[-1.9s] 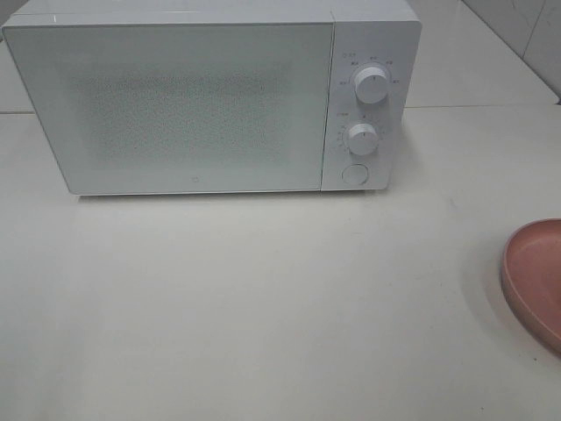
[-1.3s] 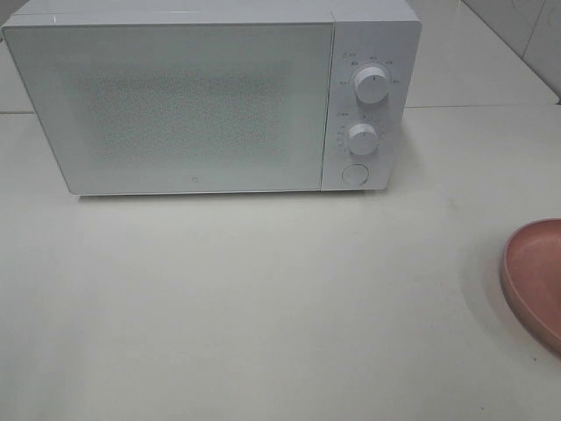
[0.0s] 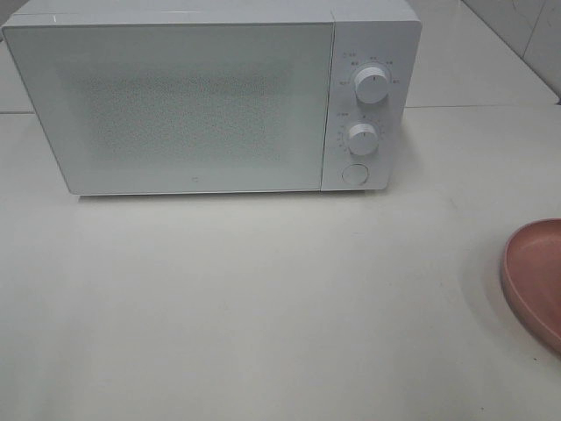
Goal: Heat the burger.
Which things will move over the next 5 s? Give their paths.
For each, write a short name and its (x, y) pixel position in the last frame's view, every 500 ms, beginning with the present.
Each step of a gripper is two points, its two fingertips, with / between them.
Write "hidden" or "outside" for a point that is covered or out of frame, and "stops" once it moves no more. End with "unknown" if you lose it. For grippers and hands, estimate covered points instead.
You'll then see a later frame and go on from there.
black robot gripper: outside (559, 121)/(559, 121) (531, 109)/(556, 107) (486, 95)/(519, 87) (435, 129)/(455, 132) (408, 146)/(422, 154) (400, 144)/(413, 152) (402, 142)/(413, 151) (405, 164)/(410, 175) (402, 187)/(407, 197) (397, 198)/(402, 208)

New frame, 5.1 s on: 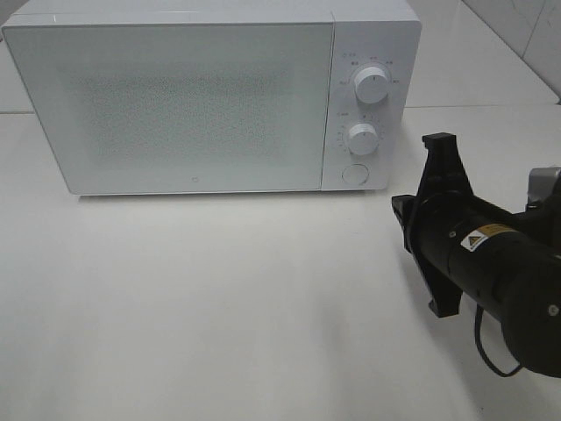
white microwave door: (180, 109) (180, 109) (180, 109) (180, 109) (180, 109) (180, 109) (180, 109) (173, 118) (140, 164) (85, 200) (51, 216)
black robot gripper: (396, 200)/(401, 210) (368, 197)/(372, 206) (362, 180)/(365, 188) (350, 172)/(352, 179) (352, 171)/(353, 178) (351, 170)/(353, 177) (350, 169)/(351, 176) (349, 168)/(350, 175) (347, 170)/(349, 177) (349, 167)/(350, 174) (349, 176)/(352, 183)

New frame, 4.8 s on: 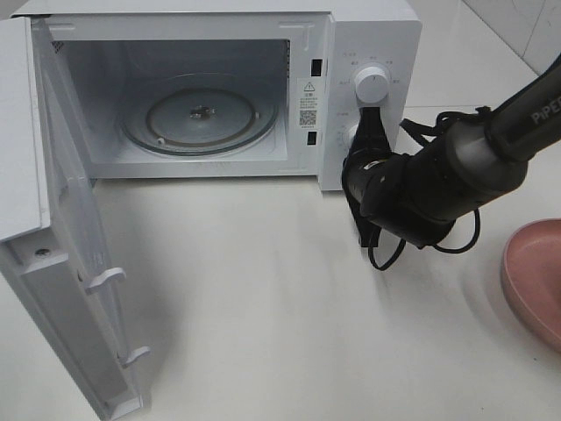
black robot gripper: (350, 164)/(352, 171) (349, 193)/(352, 202) (340, 222)/(347, 229) (373, 246)/(391, 250) (432, 266)/(468, 265) (481, 282)/(533, 277) (481, 281)/(548, 273) (481, 284)/(559, 275) (476, 302)/(558, 293) (481, 307)/(546, 299) (495, 302)/(532, 295)

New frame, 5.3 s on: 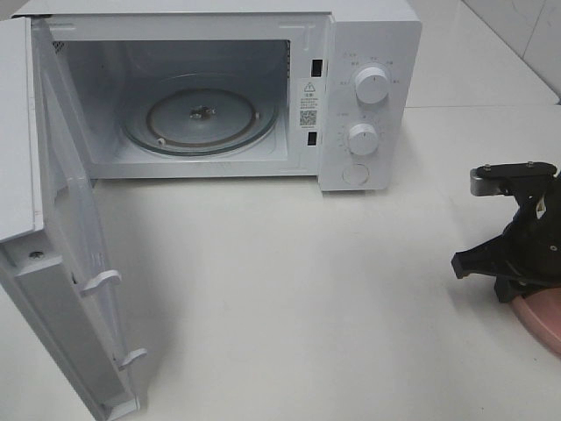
pink plate: (559, 291) hidden hidden hidden hidden (559, 252) (559, 257) (555, 258) (532, 252) (491, 236) (441, 213)
burger: hidden hidden hidden hidden hidden hidden hidden (559, 228) (554, 216) (512, 197) (454, 173)
black robot gripper: (504, 299)/(523, 293) (516, 296)/(532, 290) (527, 293)/(541, 287) (539, 291)/(551, 284) (552, 291)/(559, 283) (559, 300)/(559, 291) (555, 316)/(556, 304) (540, 326)/(543, 313) (519, 325)/(523, 312) (491, 313)/(494, 300) (458, 295)/(461, 281)

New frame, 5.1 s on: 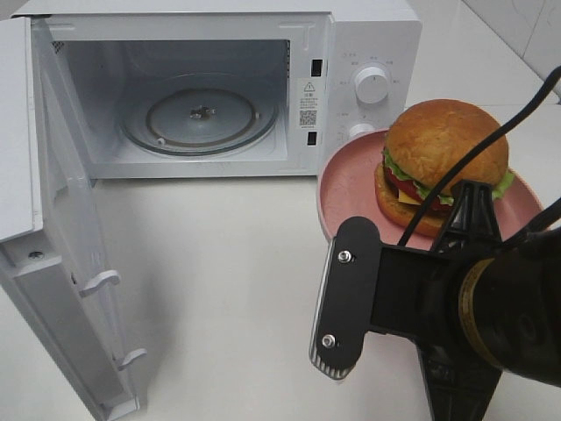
pink plate: (431, 209) (387, 202) (356, 232) (325, 262) (327, 257) (334, 244) (325, 235) (303, 222) (278, 209) (244, 198) (220, 174)
burger: (443, 168) (394, 156) (351, 182) (308, 209) (308, 205) (315, 194) (307, 187) (287, 174) (266, 159) (233, 153) (212, 130)
black robot gripper: (451, 291)/(454, 277) (423, 284)/(426, 270) (408, 311)/(411, 297) (393, 338)/(396, 324) (399, 323)/(401, 309) (407, 300)/(410, 287) (403, 287)/(405, 274) (380, 272)/(383, 259) (353, 255)/(356, 243) (305, 244)/(308, 232) (266, 219)/(268, 208)

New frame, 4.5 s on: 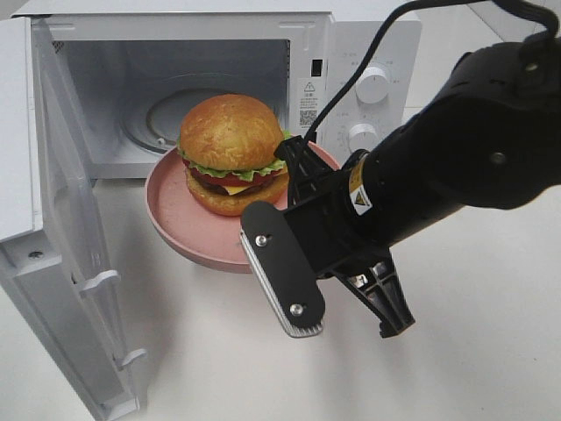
pink plate: (245, 200) (222, 175) (204, 160) (193, 142) (192, 122) (198, 107) (195, 101) (196, 108) stops
burger: (234, 154) (213, 132) (200, 118) (190, 102) (189, 85) (195, 75) (192, 71) (195, 78) (197, 82) stops
black robot gripper: (308, 246)/(310, 233) (268, 220)/(270, 209) (239, 204)/(241, 193) (220, 186)/(222, 175) (212, 166)/(213, 156) (210, 150)/(211, 140) (203, 143)/(204, 134) (202, 150)/(203, 141) (202, 156)/(204, 139) (201, 163)/(203, 129) (201, 173)/(204, 118)

